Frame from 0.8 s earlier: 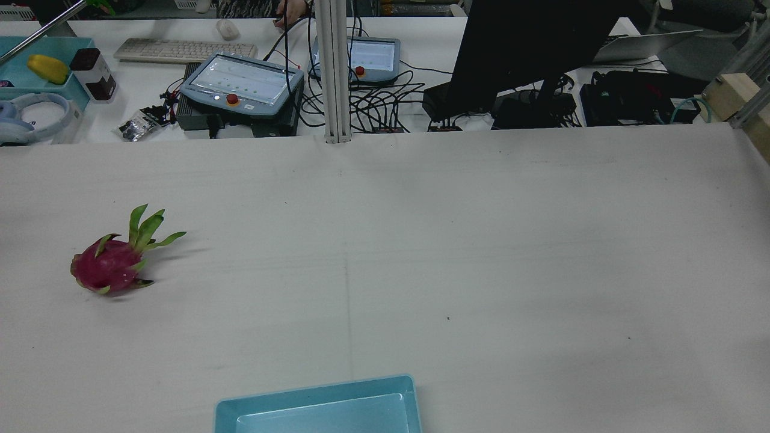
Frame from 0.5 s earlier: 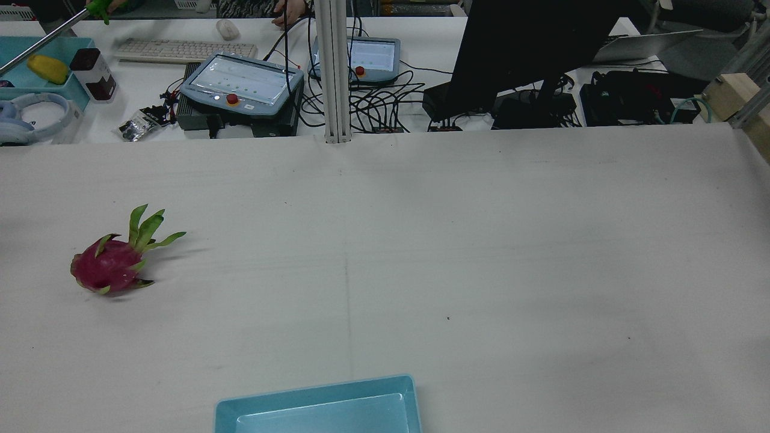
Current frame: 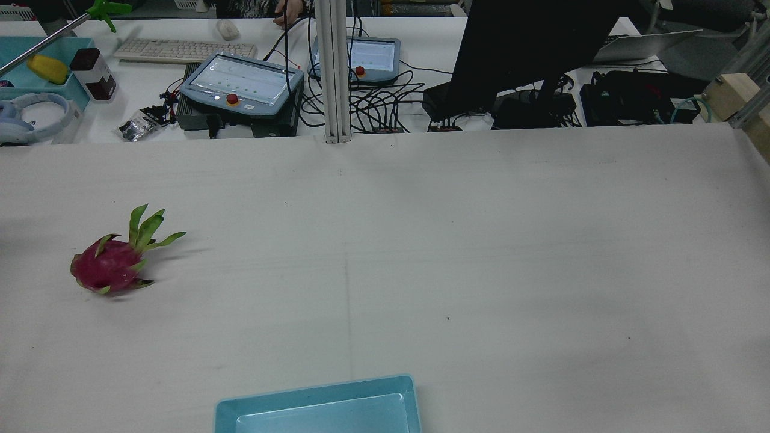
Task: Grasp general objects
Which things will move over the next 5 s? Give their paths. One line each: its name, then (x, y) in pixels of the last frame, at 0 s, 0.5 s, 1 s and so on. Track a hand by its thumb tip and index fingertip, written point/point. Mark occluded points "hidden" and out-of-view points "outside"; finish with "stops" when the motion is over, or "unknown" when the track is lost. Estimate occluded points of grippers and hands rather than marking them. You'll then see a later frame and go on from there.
five-fingered robot hand: outside outside (0, 274)/(37, 194) (20, 302)/(63, 213) (46, 309)/(90, 220) (73, 313)/(116, 223) (97, 322)/(140, 233) (111, 338)/(150, 242) (111, 339)/(150, 242) (109, 339)/(145, 242) (106, 336)/(140, 249)

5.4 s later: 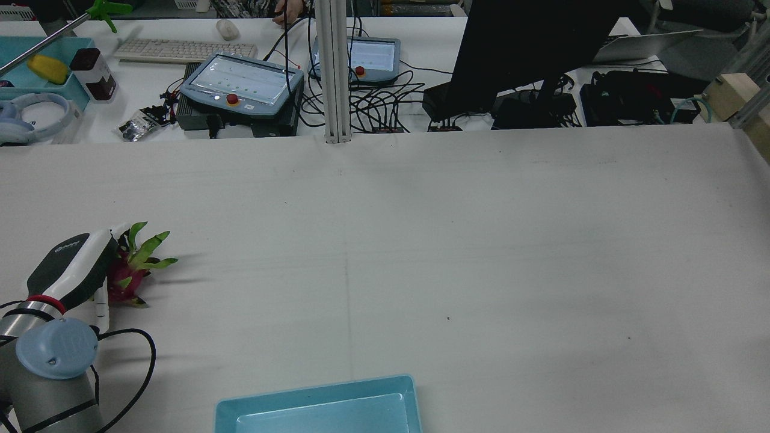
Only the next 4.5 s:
dragon fruit: (123, 271) (130, 271) (136, 272) (137, 219) (191, 241) (251, 285) (293, 368) (302, 431) (287, 431) (272, 431)
five-fingered robot hand: (103, 334)/(135, 254) (112, 333)/(142, 253) (119, 332)/(149, 251) (103, 276)/(155, 196) (143, 300)/(207, 220) (191, 346)/(264, 266) (227, 412)/(310, 353) (223, 428)/(310, 420) (161, 407)/(249, 369) (99, 386)/(189, 317)

